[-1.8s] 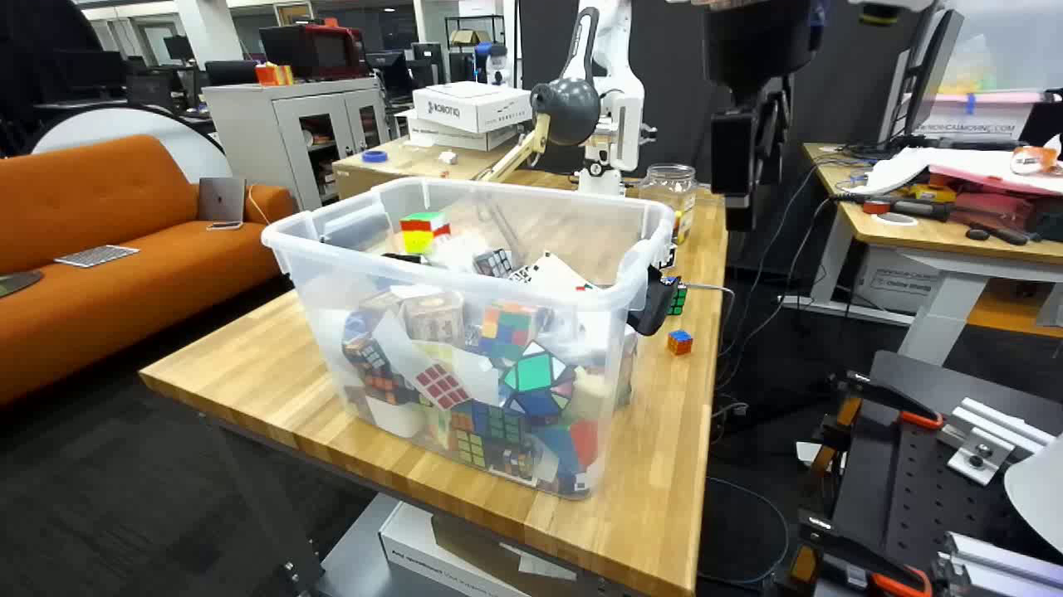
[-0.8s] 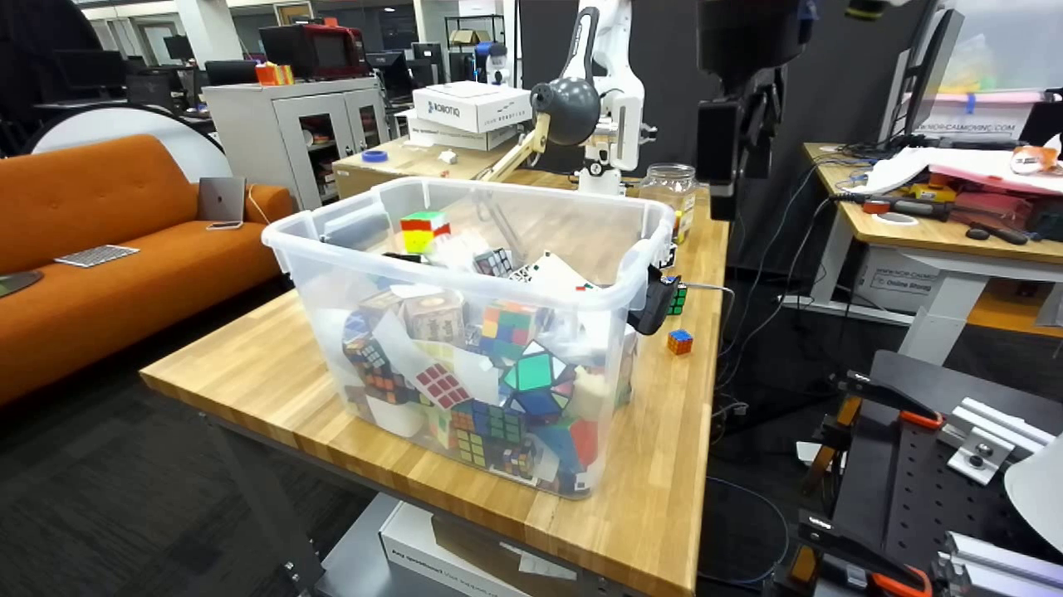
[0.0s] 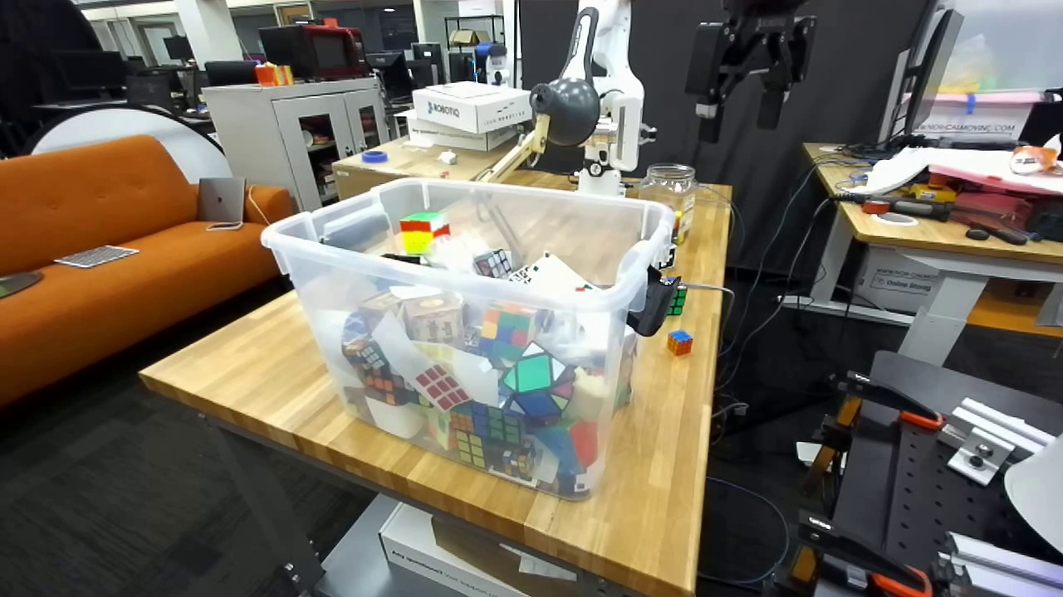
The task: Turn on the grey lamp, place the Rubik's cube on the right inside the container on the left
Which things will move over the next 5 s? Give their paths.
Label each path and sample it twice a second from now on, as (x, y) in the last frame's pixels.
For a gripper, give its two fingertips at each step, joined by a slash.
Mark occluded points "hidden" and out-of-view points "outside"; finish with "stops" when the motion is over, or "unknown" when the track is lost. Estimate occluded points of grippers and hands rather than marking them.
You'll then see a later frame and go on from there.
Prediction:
gripper: (761, 126)/(710, 139) (748, 112)/(693, 120) (729, 97)/(668, 97) (727, 96)/(665, 96) (732, 98)/(670, 97) (734, 108)/(675, 101) (708, 118)/(652, 113) (706, 117)/(651, 113) (705, 127)/(650, 122) (678, 165)/(628, 162) (669, 169)/(620, 167)

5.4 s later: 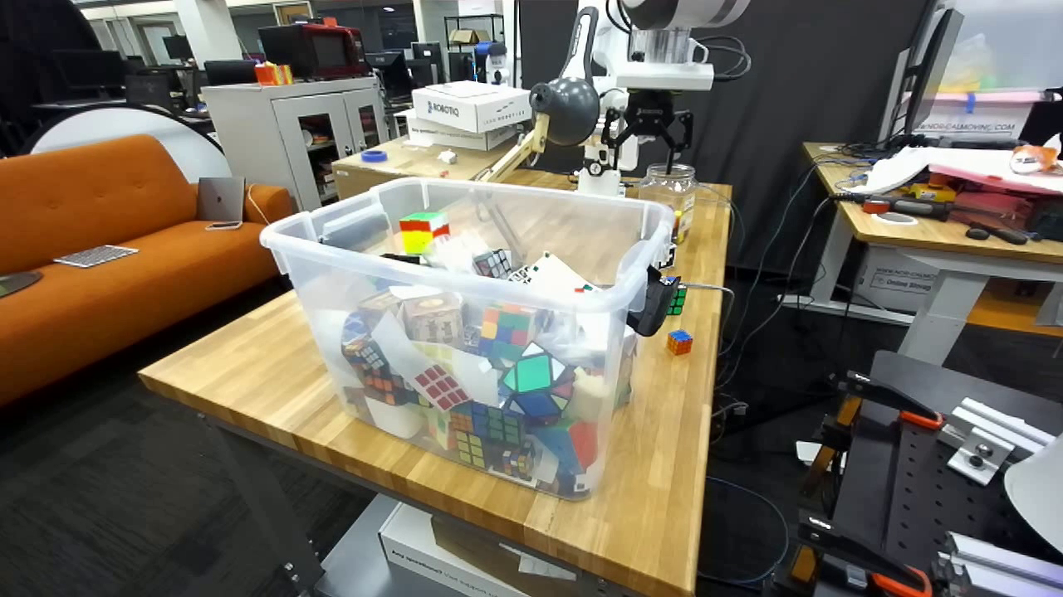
gripper: (665, 171)/(617, 169) (648, 196)/(603, 192) (643, 214)/(600, 209) (642, 212)/(600, 207) (641, 213)/(599, 207) (646, 212)/(609, 202) (647, 230)/(613, 219) (640, 239)/(608, 230) (635, 239)/(621, 236) (631, 241)/(630, 241) (630, 241)/(630, 241)

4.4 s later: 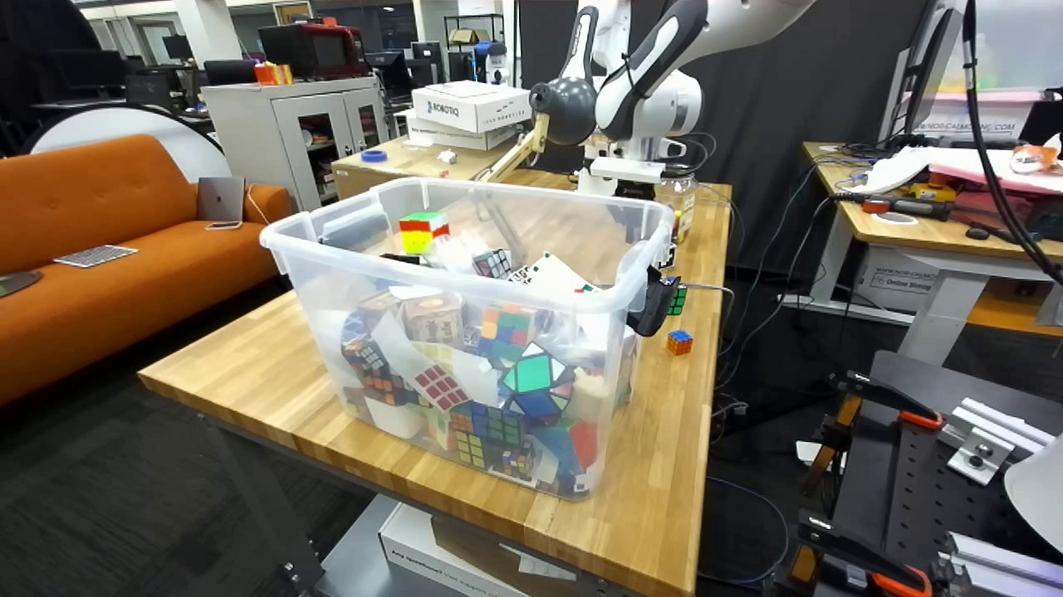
gripper: (631, 241)/(630, 241) (630, 241)/(630, 240) (633, 255)/(633, 255) (632, 270)/(632, 270) (634, 274)/(633, 274) (634, 274)/(634, 274) (633, 278)/(632, 278) (627, 276)/(626, 276) (621, 260)/(621, 260) (633, 243)/(632, 243) (650, 224)/(649, 224)

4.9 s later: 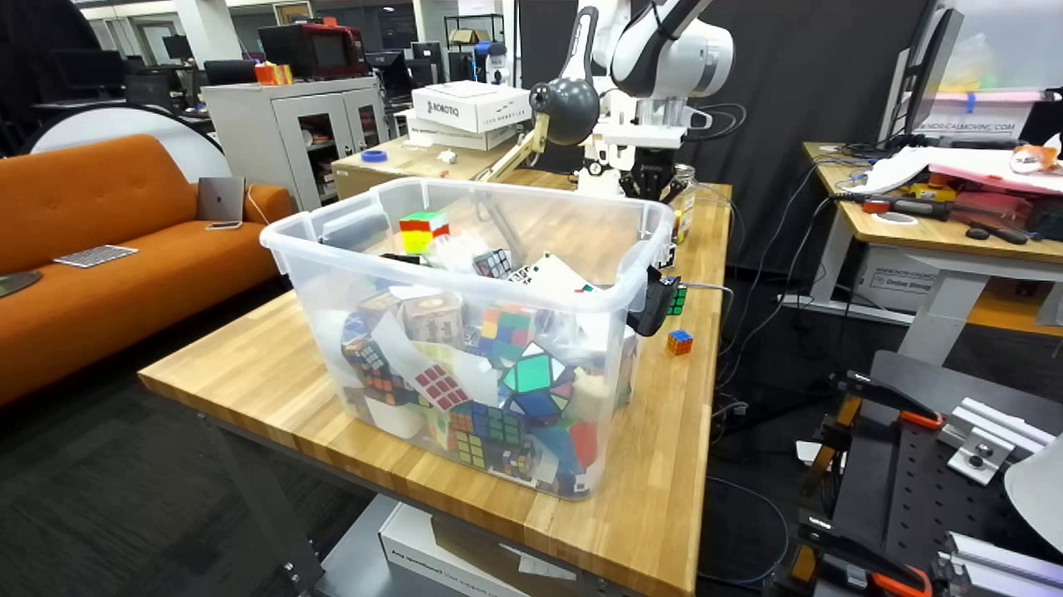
black-edged Rubik's cube: (668, 297) (668, 297) (668, 297) (668, 297) (668, 297) (668, 297) (667, 296) (665, 294) (664, 289) (663, 274) (663, 249)
gripper: (648, 227)/(647, 227) (665, 237)/(661, 236) (683, 254)/(657, 249) (685, 271)/(650, 264) (674, 271)/(645, 264) (675, 273)/(648, 267) (679, 291)/(653, 284) (678, 297)/(654, 290) (673, 287)/(656, 281) (671, 273)/(655, 265) (672, 249)/(658, 239)

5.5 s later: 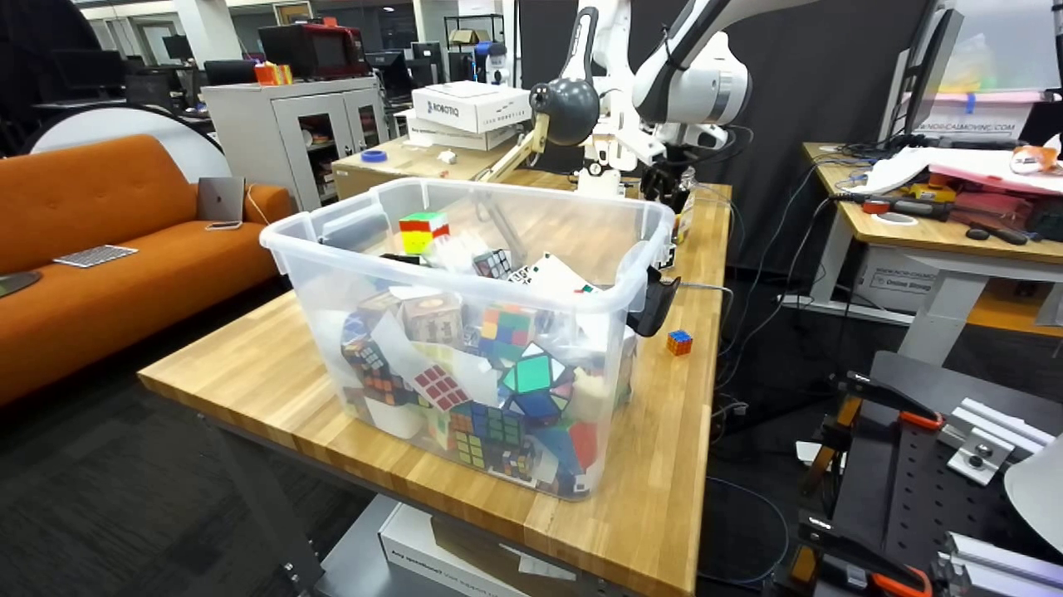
black-edged Rubik's cube: (658, 226) (662, 199) (662, 167) (648, 150) (634, 150) (589, 149) (562, 168) (565, 219) (567, 270) (568, 284) (568, 284)
gripper: (662, 227)/(648, 215) (671, 205)/(651, 194) (681, 167)/(654, 156) (664, 152)/(632, 140) (666, 154)/(634, 143) (616, 150)/(581, 136) (569, 129)/(531, 113) (576, 176)/(536, 166) (591, 204)/(539, 194) (613, 165)/(556, 147) (737, 135)/(683, 113)

